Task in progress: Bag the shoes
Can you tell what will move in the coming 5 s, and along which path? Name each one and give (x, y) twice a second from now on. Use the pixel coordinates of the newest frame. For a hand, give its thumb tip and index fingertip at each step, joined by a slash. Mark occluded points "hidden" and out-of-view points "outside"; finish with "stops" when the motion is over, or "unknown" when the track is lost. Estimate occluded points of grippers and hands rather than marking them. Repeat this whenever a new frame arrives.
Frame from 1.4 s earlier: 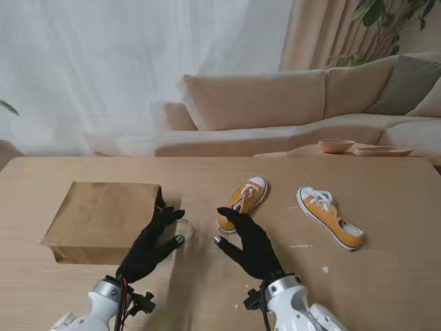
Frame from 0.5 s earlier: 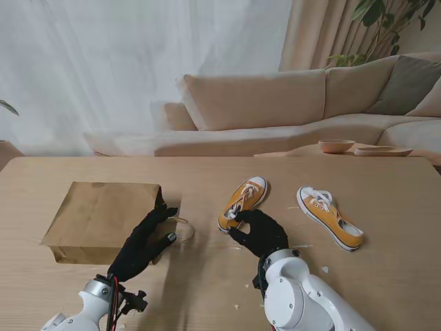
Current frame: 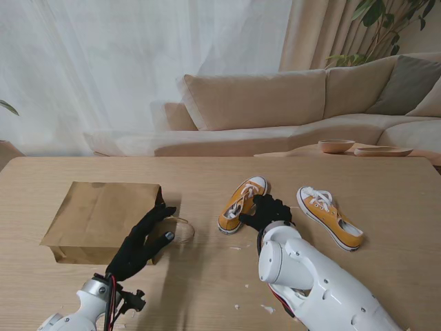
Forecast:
yellow canvas sneaker: (243, 205) (245, 206) (247, 207) (249, 208) (260, 216) (278, 227) (296, 233) (305, 235) (314, 236) stops
left hand: (172, 235)/(175, 209) (171, 234)/(174, 208) (170, 234)/(174, 208) (170, 233)/(173, 208) (169, 233)/(173, 207) (169, 232)/(173, 207) (173, 234)/(176, 209) (177, 237)/(180, 211) (182, 239)/(185, 214) stops
right hand: (240, 217)/(254, 200) (243, 216)/(256, 198) (246, 215)/(257, 196) (251, 212)/(260, 194) (262, 213)/(268, 197) (283, 221)/(287, 205) (304, 230)/(308, 214) (317, 235)/(321, 218) (328, 239)/(333, 221) (327, 233)/(332, 217) (327, 237)/(333, 222)

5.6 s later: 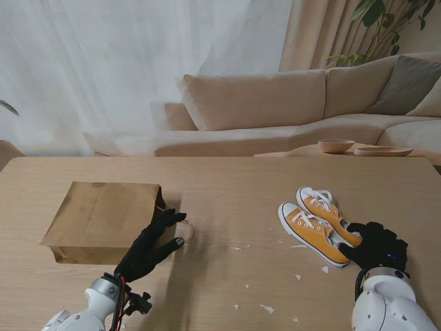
yellow canvas sneaker: (314, 234) (314, 234) (314, 234) (314, 234) (314, 234) (314, 234) (314, 234) (310, 231) (306, 226) (297, 222) (278, 213)
yellow canvas sneaker: (330, 218) (330, 218) (330, 218) (330, 218) (330, 218) (330, 218) (329, 216) (326, 211) (320, 209) (311, 203) (293, 192)
right hand: (339, 246)/(347, 228) (342, 252)/(351, 232) (338, 246)/(345, 224) (332, 242)/(340, 223) (330, 241)/(340, 223) (328, 240)/(340, 223) (326, 236)/(338, 219) (323, 227)/(333, 212) (320, 222)/(328, 208) (310, 218)/(319, 204) (293, 211)/(303, 197)

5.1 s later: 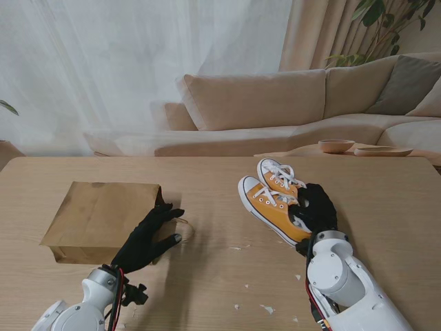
yellow canvas sneaker: (274, 212) (255, 212) (252, 211) (252, 210) (251, 215) (243, 232) (227, 245) (214, 249) (199, 251) (185, 251) (177, 250)
yellow canvas sneaker: (289, 190) (270, 190) (267, 188) (268, 187) (265, 191) (254, 205) (235, 216) (222, 219) (207, 222) (198, 223) hidden
brown paper bag: (107, 223) (107, 223) (107, 223) (107, 223) (107, 224) (112, 225) (121, 226) (123, 227) (133, 230) (146, 233) (160, 234)
left hand: (181, 237)/(183, 211) (177, 226)/(184, 205) (177, 221)/(184, 202) (179, 227)/(181, 213) (181, 217)/(176, 207) (190, 210)/(179, 204) (193, 208)/(184, 200) (196, 211)/(189, 203) (212, 216)/(202, 207) (228, 219)/(218, 209) (247, 217)/(237, 207)
right hand: (289, 210)/(300, 196) (270, 212)/(280, 197) (267, 211)/(278, 196) (268, 210)/(278, 195) (266, 213)/(276, 198) (259, 226)/(265, 208) (241, 236)/(244, 218) (228, 238)/(229, 220) (210, 240)/(208, 222) (194, 241)/(192, 223) (183, 240)/(181, 221)

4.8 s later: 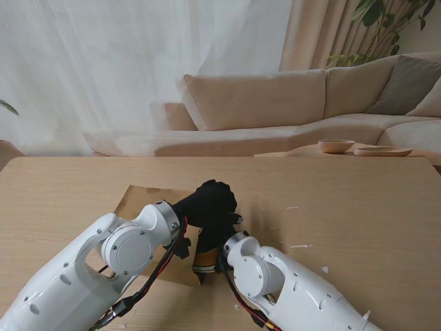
brown paper bag: (158, 234) (164, 234) (168, 235) stops
left hand: (242, 219)/(232, 208) (257, 213)/(247, 204) (266, 220)/(257, 210) (267, 223)/(258, 212) (261, 220)/(251, 209) (255, 219)/(246, 208) (251, 218)/(242, 207) (248, 217)/(240, 206) (244, 221)/(236, 208) (223, 221)/(223, 203) (198, 233)/(201, 204)
right hand: (186, 241)/(183, 222) (178, 239)/(176, 219) (176, 237)/(172, 217) (172, 234)/(168, 214) (175, 235)/(171, 212) (182, 235)/(180, 211) (194, 237)/(193, 210) (211, 242)/(213, 213) (243, 244)/(243, 217) (265, 247)/(267, 219) (252, 237)/(257, 207)

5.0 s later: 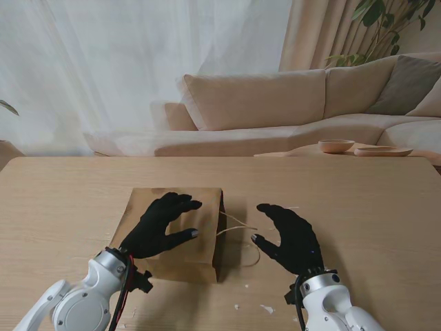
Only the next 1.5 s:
right hand: (252, 237)/(257, 207) (224, 232)/(228, 203) stops

